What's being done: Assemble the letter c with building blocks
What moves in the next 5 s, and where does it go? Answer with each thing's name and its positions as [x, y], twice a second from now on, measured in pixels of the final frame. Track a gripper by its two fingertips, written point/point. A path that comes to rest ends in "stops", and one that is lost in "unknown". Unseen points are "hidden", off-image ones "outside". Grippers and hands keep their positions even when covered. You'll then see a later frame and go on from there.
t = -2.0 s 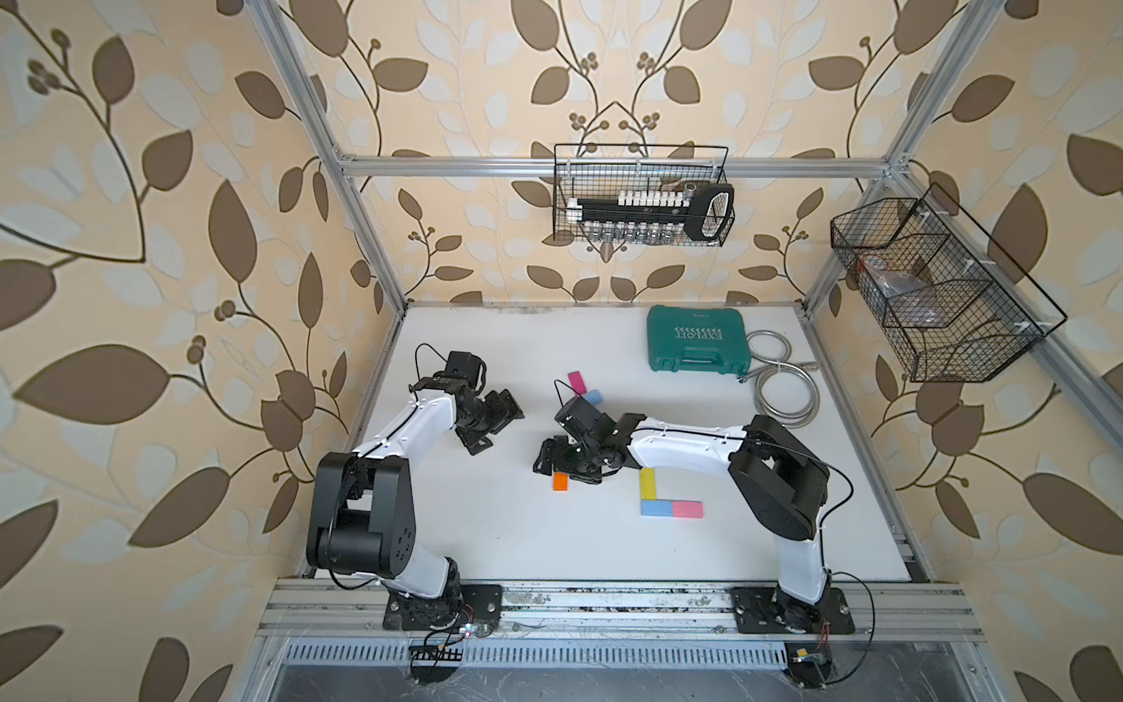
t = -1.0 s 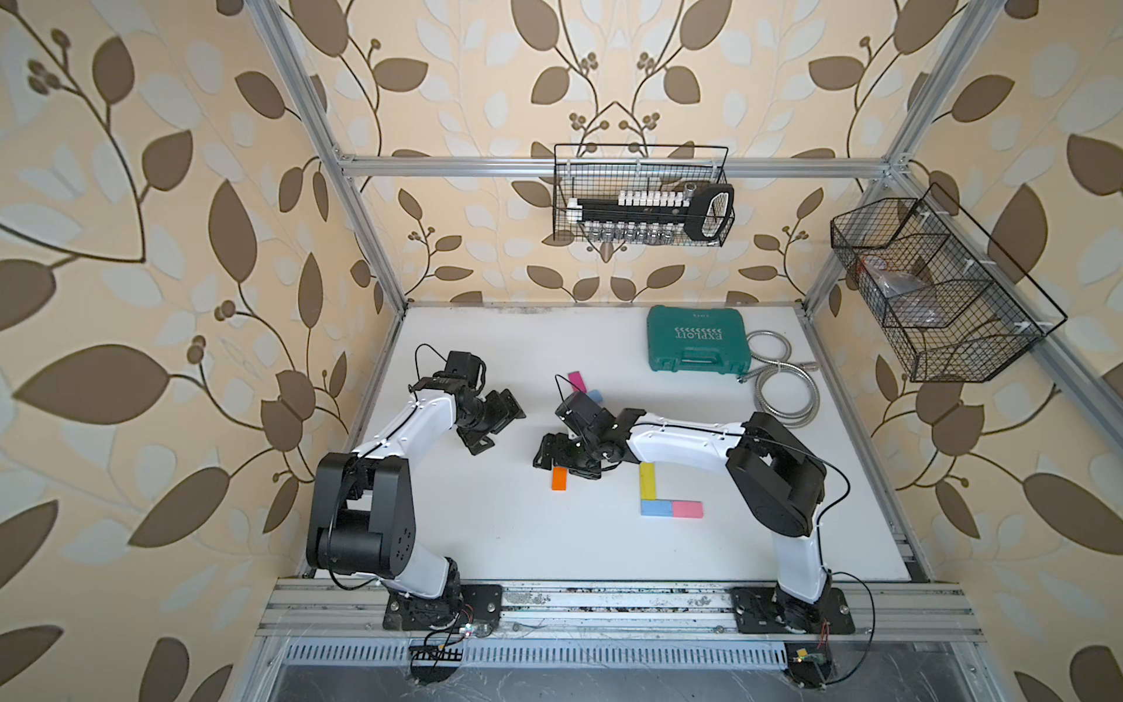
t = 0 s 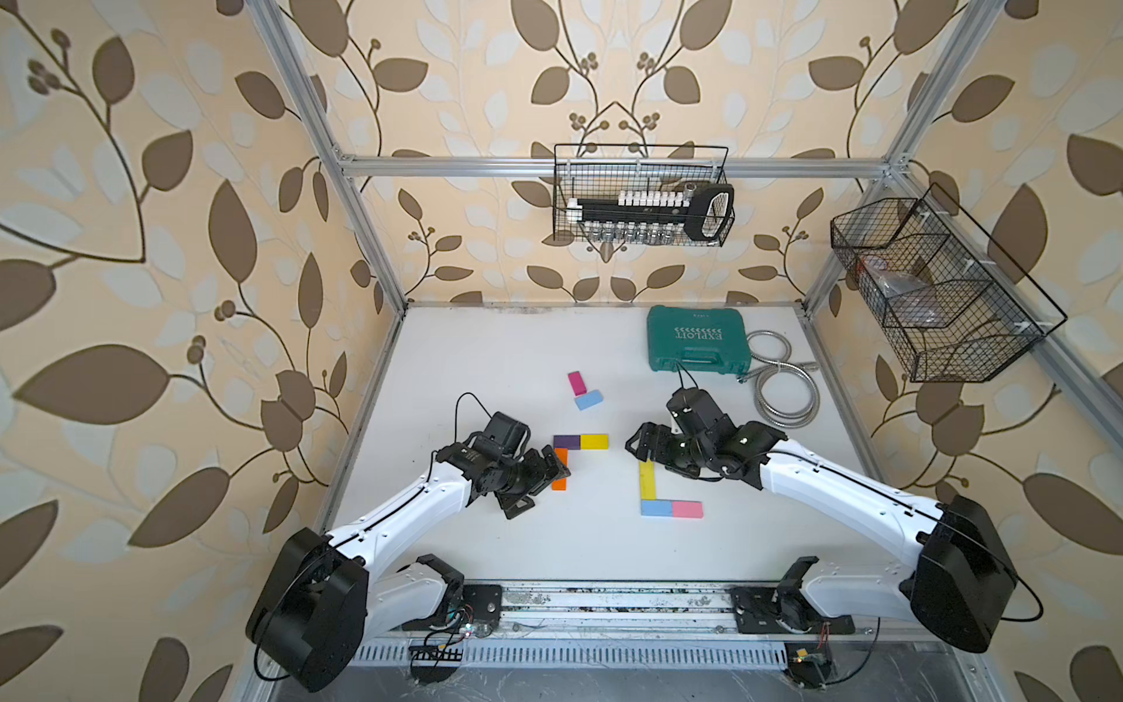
robot's left gripper: [534, 502]/[568, 473] [555, 494]/[586, 464] [559, 489]/[589, 459] [560, 490]/[590, 461] [558, 477]/[591, 449] [541, 393]/[578, 381] [551, 386]/[586, 378] [560, 380]/[593, 375] [562, 385]/[582, 383] [568, 382]/[579, 381] [551, 362]/[564, 359]
robot's right gripper: [628, 446]/[662, 459] [634, 444]/[667, 457] [634, 445]/[668, 458] [635, 444]/[669, 457] [637, 444]/[670, 457] [643, 432]/[676, 446] stops

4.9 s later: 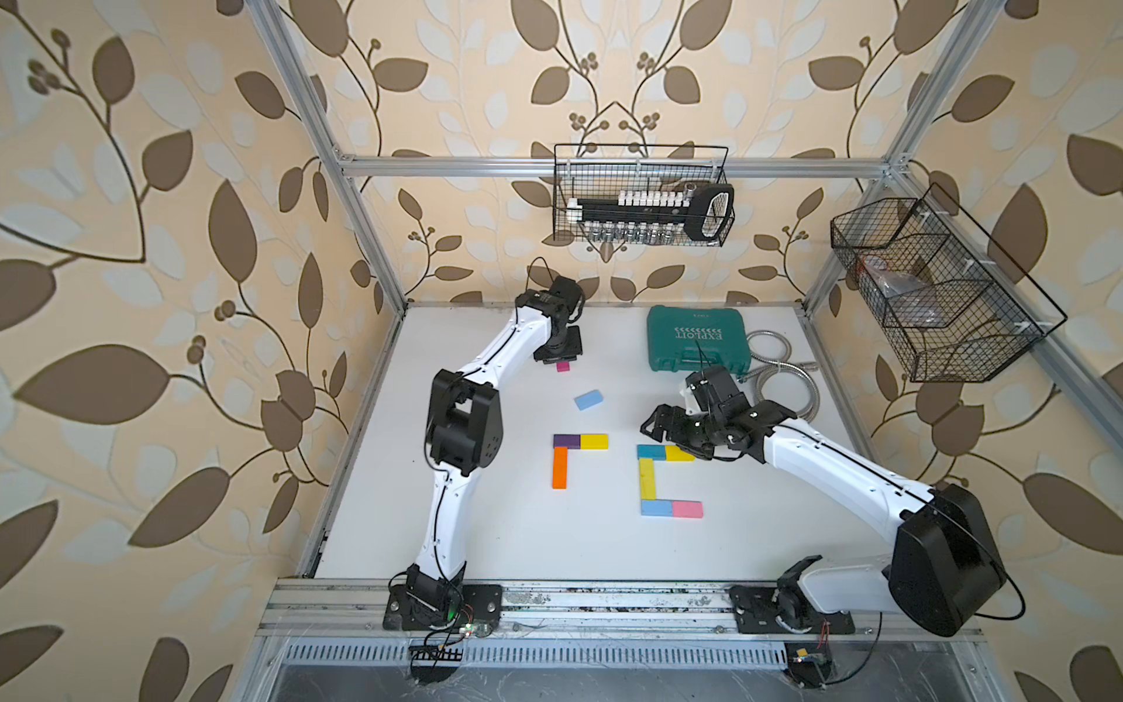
magenta block: [561, 362] [559, 463] [561, 527] [570, 518] [576, 514] hidden hidden hidden hidden [574, 498] hidden
robot's left gripper: [559, 359]/[571, 358] [544, 482]/[558, 481] [556, 517]/[570, 521] [572, 503]/[584, 509] [560, 500]/[592, 516] [588, 519]/[630, 529] [588, 539]/[631, 547] [576, 528]/[620, 534] [563, 514]/[607, 515] [546, 494]/[591, 491] [484, 458]/[523, 436]
robot's right gripper: [643, 429]/[675, 443] [645, 448]/[677, 460] [640, 460]/[674, 469] [641, 459]/[675, 469] [642, 458]/[677, 468] [645, 460]/[680, 469] [654, 454]/[689, 465] [653, 455]/[688, 466] [649, 457]/[683, 467] [625, 482]/[662, 487] [559, 495]/[600, 490]

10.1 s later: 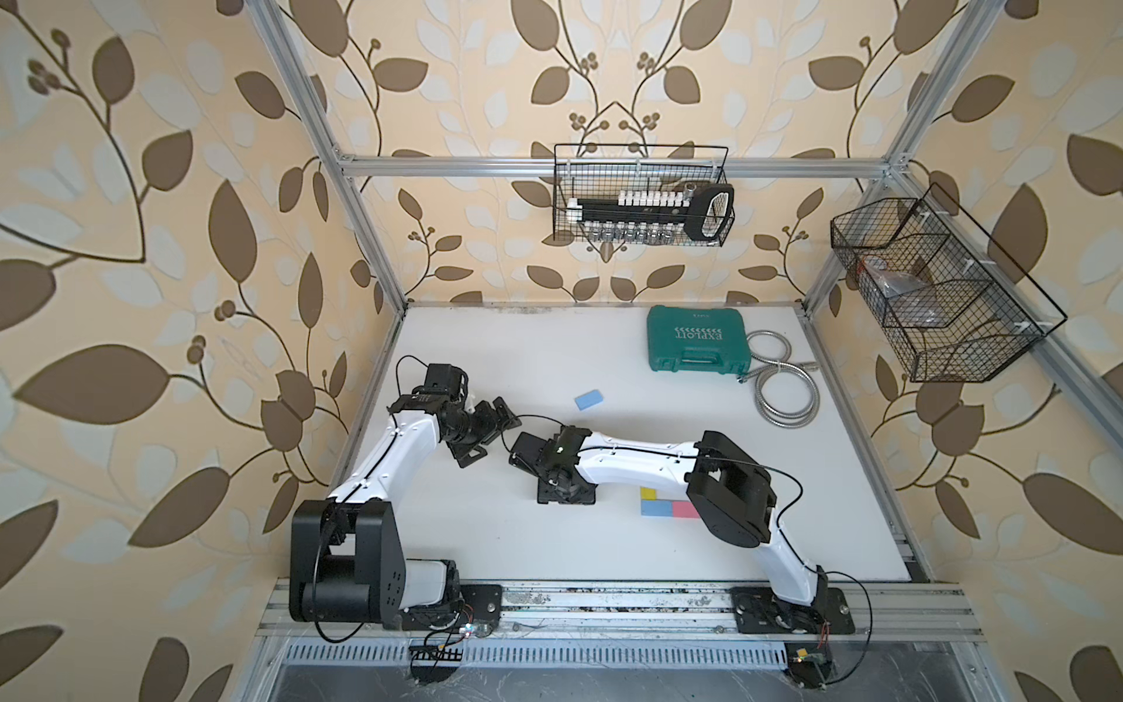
light blue block: [588, 398] [588, 398] [588, 398] [588, 398] [588, 398] [590, 398] hidden hidden hidden hidden [597, 497]
robot's left gripper: [487, 451]/[519, 423] [486, 446]/[519, 417] [487, 427]/[519, 399] [490, 421]/[522, 393] [490, 421]/[522, 393] [491, 422]/[522, 393] [491, 422]/[522, 394] [488, 432]/[521, 403] [485, 446]/[518, 418] stops
robot's right gripper: [551, 493]/[582, 494] [546, 477]/[586, 479] [595, 389]/[631, 390] [576, 393]/[608, 386] [574, 404]/[605, 396] [579, 400]/[597, 395] [575, 385]/[595, 381] [580, 406]/[603, 403] [589, 484]/[613, 483] [591, 489]/[615, 489] [590, 493]/[620, 493]

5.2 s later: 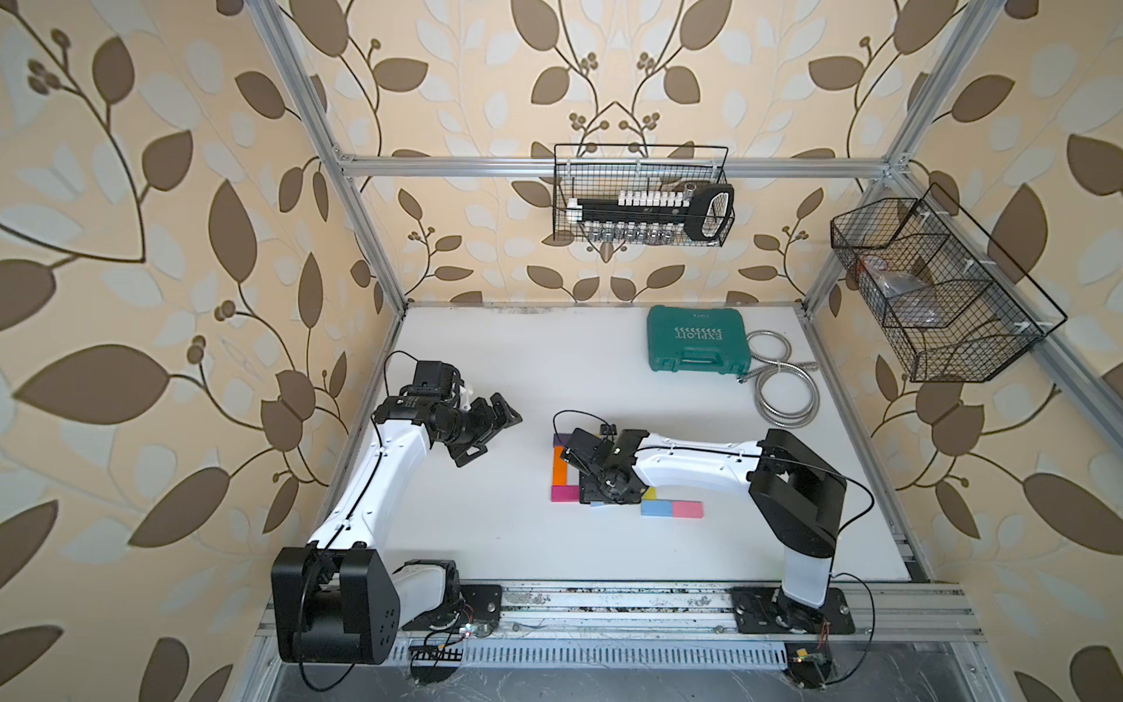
robot's right gripper: [588, 492]/[621, 493] [591, 495]/[629, 498] [577, 511]/[615, 514] [565, 508]/[602, 511] [562, 507]/[600, 509] [566, 491]/[605, 495] [585, 484]/[623, 491] [585, 490]/[623, 496] [581, 492]/[618, 499] stops

